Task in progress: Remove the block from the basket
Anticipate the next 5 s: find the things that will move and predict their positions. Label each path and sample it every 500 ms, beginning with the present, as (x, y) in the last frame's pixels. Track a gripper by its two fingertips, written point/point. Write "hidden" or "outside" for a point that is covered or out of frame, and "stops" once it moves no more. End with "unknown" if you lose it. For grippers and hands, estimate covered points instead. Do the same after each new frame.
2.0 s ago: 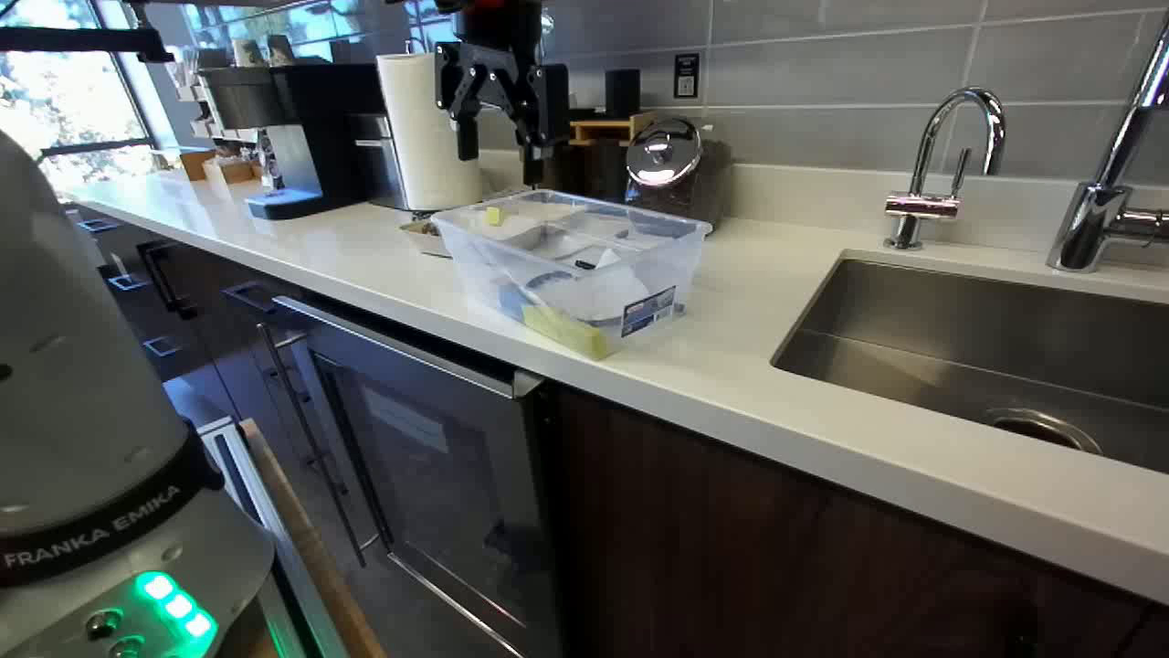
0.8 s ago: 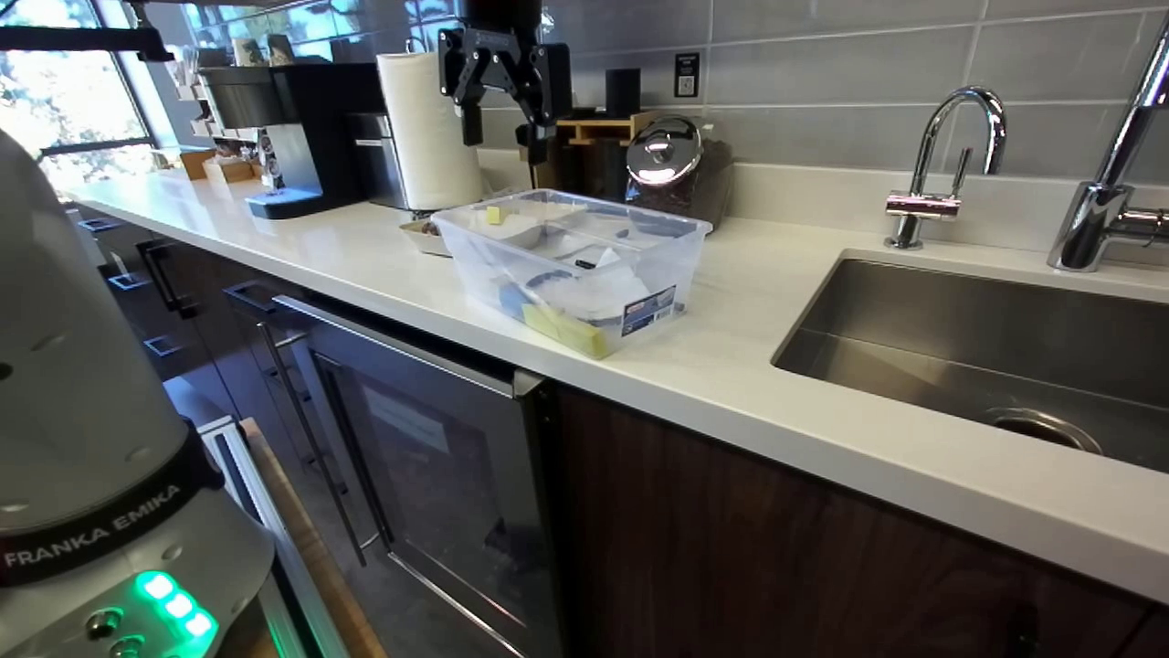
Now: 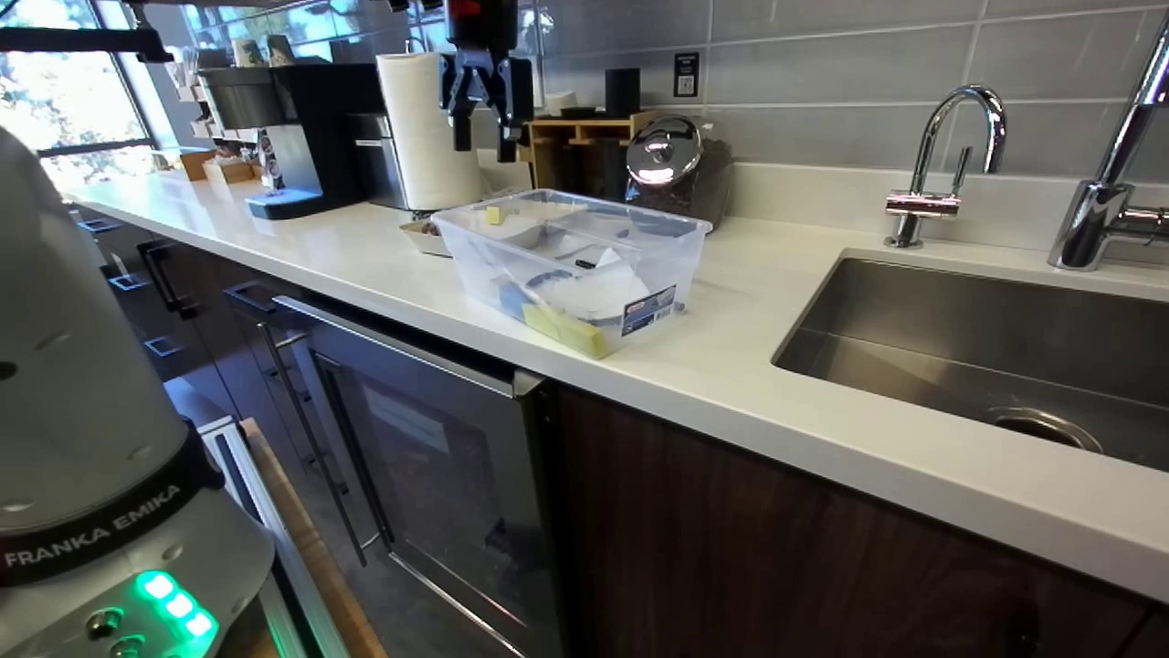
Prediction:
gripper: (508, 163)/(466, 153) (513, 197)/(473, 186) (517, 203)/(477, 191) (511, 233)/(471, 219) (505, 259)/(472, 245) (507, 274)/(477, 259) (511, 279)/(486, 265) (516, 282)/(495, 270) (515, 283)/(500, 274) stops

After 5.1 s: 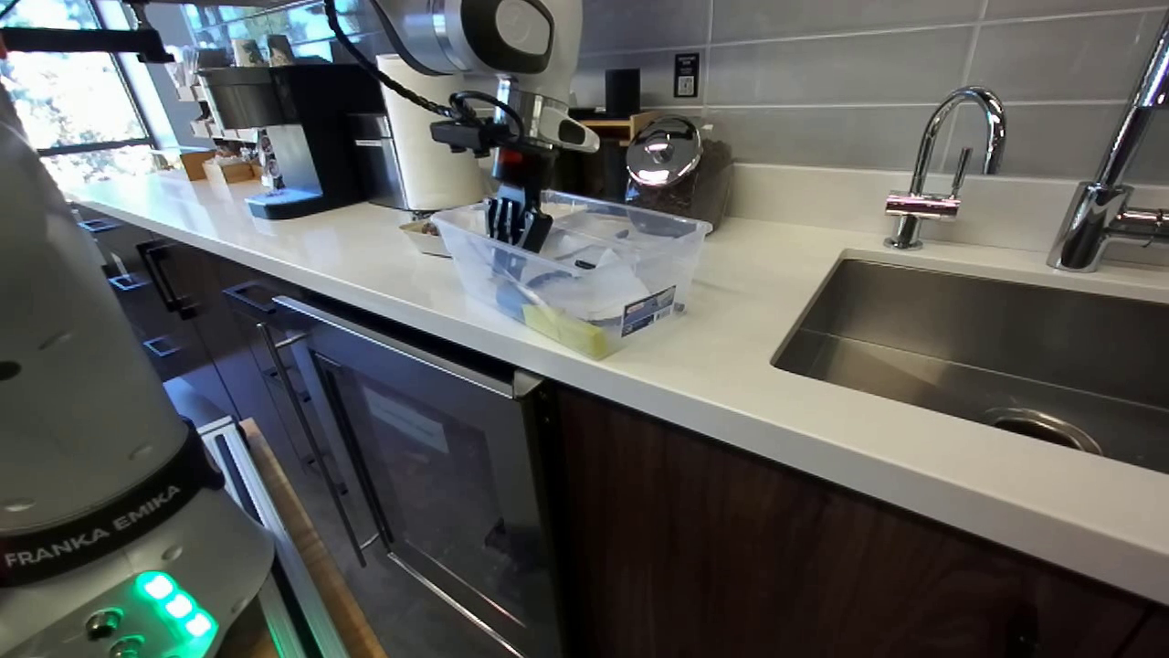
small light wooden block: (510, 283) (508, 278) (514, 238) (527, 172) (515, 131) (503, 128) (508, 131) (511, 129) (517, 141) (523, 163) (529, 185)
gripper: (513, 283)/(502, 277) (515, 278)/(504, 272) (519, 234)/(508, 229) (535, 158)/(522, 157) (520, 117)/(505, 118) (511, 117)/(495, 119) (516, 121)/(500, 124) (518, 114)/(502, 117) (521, 134)/(506, 136) (529, 158)/(514, 160) (535, 181)/(520, 181)

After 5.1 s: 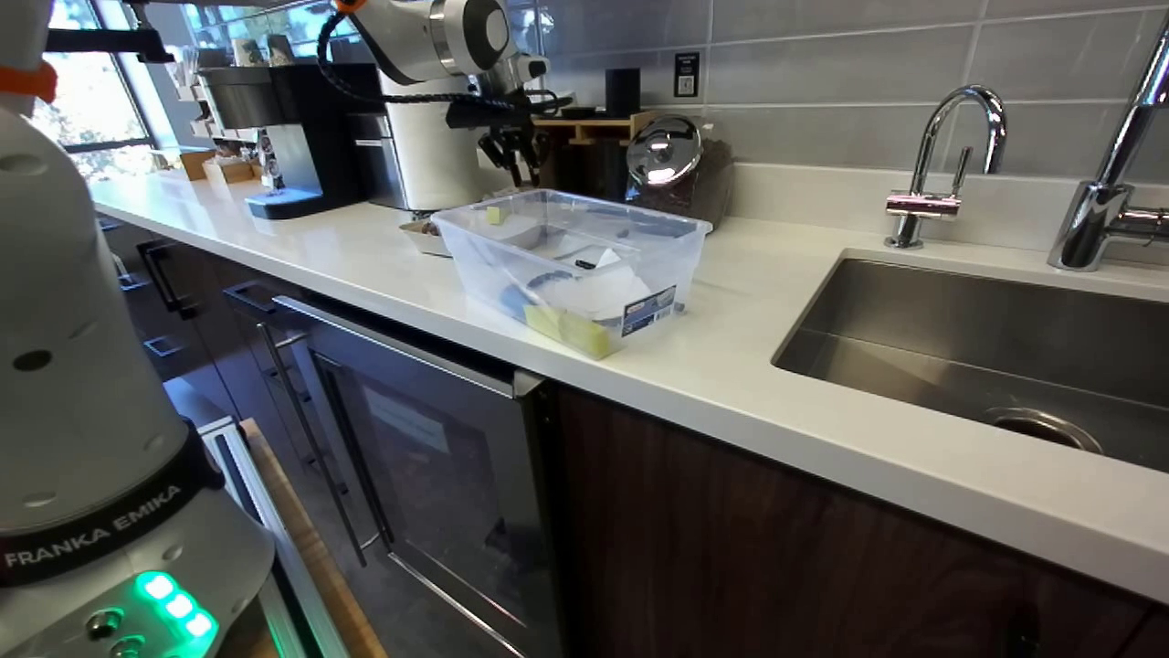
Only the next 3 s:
gripper: (536, 183)/(521, 184) (545, 192)/(530, 193) (548, 196)/(533, 197) (553, 197)/(530, 199) (561, 177)/(520, 180) (543, 168)/(500, 168) (514, 155)/(469, 155)

